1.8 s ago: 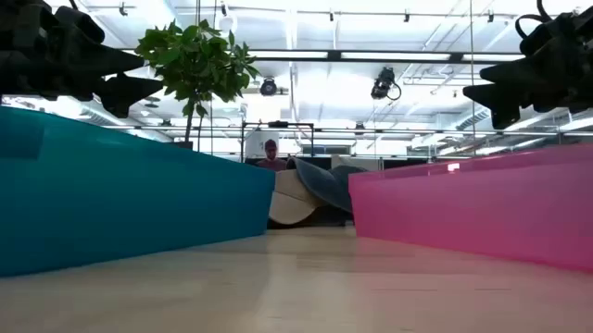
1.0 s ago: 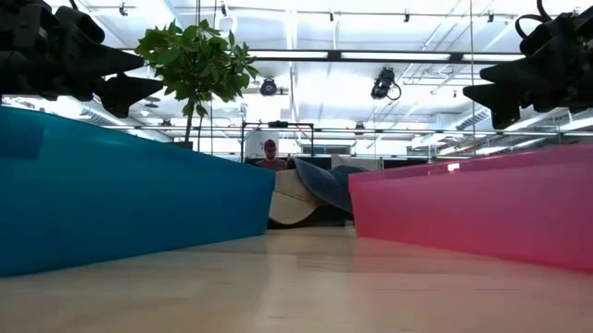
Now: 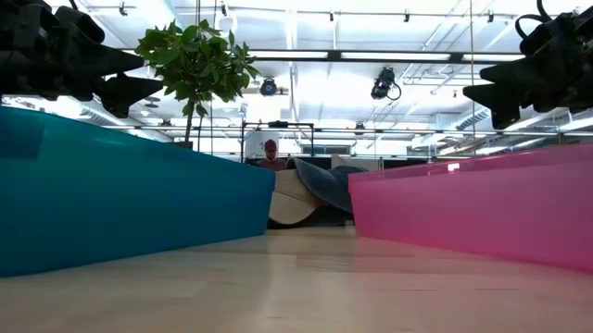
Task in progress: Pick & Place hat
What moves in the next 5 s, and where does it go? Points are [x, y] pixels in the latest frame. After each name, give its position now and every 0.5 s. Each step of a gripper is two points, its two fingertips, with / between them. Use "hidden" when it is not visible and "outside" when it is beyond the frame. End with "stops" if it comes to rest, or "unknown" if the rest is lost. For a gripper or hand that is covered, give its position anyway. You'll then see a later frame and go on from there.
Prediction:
robot's left gripper: [164, 83]/[147, 59] [164, 83]/[147, 59] [164, 82]/[146, 61] [165, 57]/[150, 24] [163, 5]/outside outside outside outside [207, 7]/outside [210, 9]/outside [210, 9]/outside
robot's right gripper: [480, 77]/[464, 93] [480, 77]/[464, 93] [480, 72]/[463, 90] [479, 14]/[467, 36] outside outside outside outside outside [389, 34]/[397, 48] [383, 36]/[391, 48]

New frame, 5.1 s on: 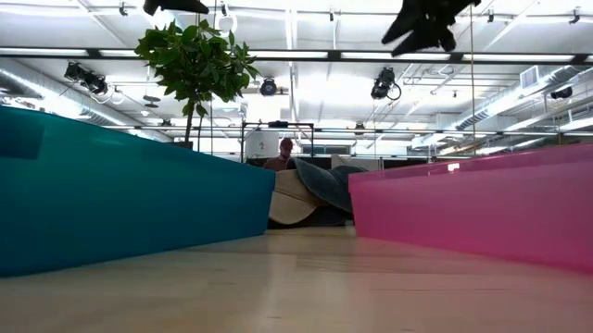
blue denim cap: [345, 189] [345, 189] [345, 189] [345, 189] [345, 189] [342, 188] [340, 187] [340, 187] [342, 151] [386, 100] [425, 68]
robot's left gripper: [211, 11]/outside [230, 36]/[243, 15] [240, 48]/[251, 30] [240, 48]/[251, 30] [243, 44]/[254, 26] stops
robot's right gripper: [383, 45]/[392, 57] [380, 95]/[400, 110] [395, 148]/[418, 162] [383, 167]/[406, 187] [387, 175]/[409, 197] [372, 180]/[393, 205] [370, 177]/[382, 193] [378, 187]/[379, 188] [365, 117]/[365, 117] [385, 50]/[385, 50] outside

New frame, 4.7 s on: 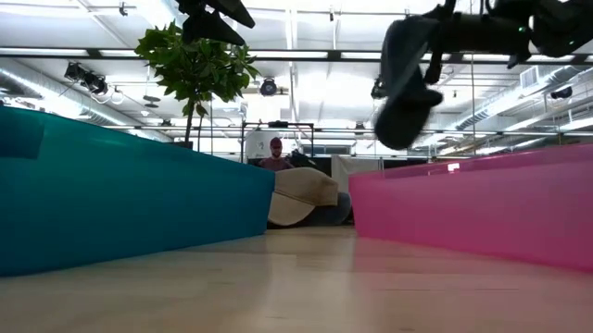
blue denim cap: [408, 79] [436, 62] [470, 51] [514, 77] [514, 139] [473, 157] [452, 165] [431, 171] [431, 181] [431, 185] [431, 186]
robot's right gripper: [392, 25]/[392, 25] outside outside outside [514, 34]/[514, 34] [491, 73]/[491, 73] [468, 90]/[468, 90] [439, 103]/[439, 103] [439, 125]/[439, 125] [435, 117]/[431, 128] [426, 98]/[426, 125]

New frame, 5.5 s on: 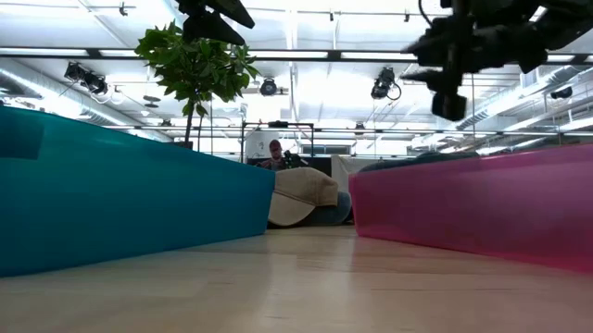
beige cap: hidden hidden hidden hidden hidden hidden hidden hidden [378, 105] [374, 54] [363, 13]
robot's left gripper: [245, 42]/[255, 25] [245, 42]/[255, 25] [243, 43]/[254, 27] [243, 43]/[254, 27] [243, 44]/[254, 27] [243, 43]/[254, 26] [244, 43]/[255, 25] [244, 43]/[255, 25] [252, 33]/[263, 14] [266, 10]/outside outside
robot's right gripper: [401, 54]/[400, 76] [381, 47]/[382, 57] [392, 96]/[395, 101] [398, 121]/[414, 136] [406, 169]/[433, 182] [414, 200]/[442, 210] [423, 206]/[435, 210] [427, 190]/[427, 190] [406, 101]/[406, 101] [390, 12]/[390, 12] outside

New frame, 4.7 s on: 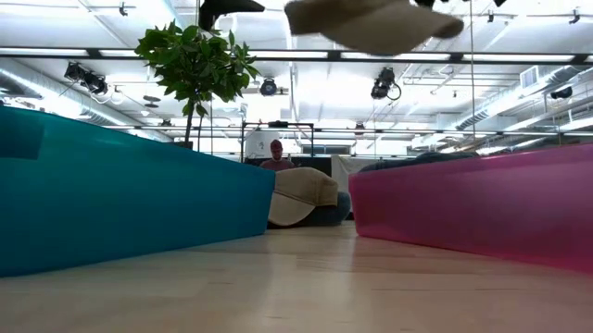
beige cap: [371, 20] [358, 8] [343, 4] [337, 5] [280, 15] [230, 4] [178, 60] [148, 85] [134, 83] [104, 70] [117, 101]
robot's left gripper: [267, 9]/outside outside outside outside outside outside outside outside outside outside [40, 26]/[37, 23]

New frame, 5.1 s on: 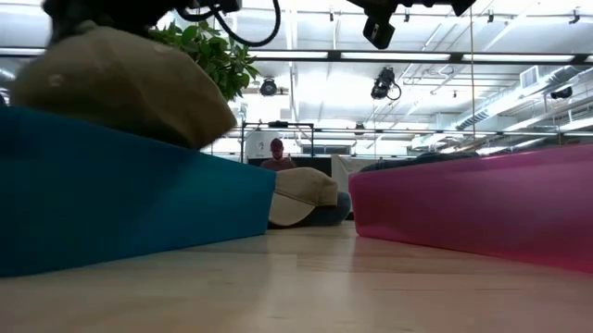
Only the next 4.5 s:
beige cap: [122, 109] [145, 123] [167, 136] [190, 150] [199, 149] [206, 149] [209, 163] [209, 167] [209, 174] [209, 182]
robot's left gripper: [63, 46]/[60, 43] [143, 103]/[142, 101] [156, 116]/[154, 115] [199, 114]/[197, 111] [211, 110]/[209, 108] [224, 112]/[218, 104] [237, 130]/[230, 111] [232, 132]/[235, 100] [264, 116]/[271, 81] [274, 51]/[280, 19]
robot's right gripper: outside outside outside outside outside outside outside/[343, 11] outside/[343, 16] outside/[343, 17] [339, 11]/[338, 38]

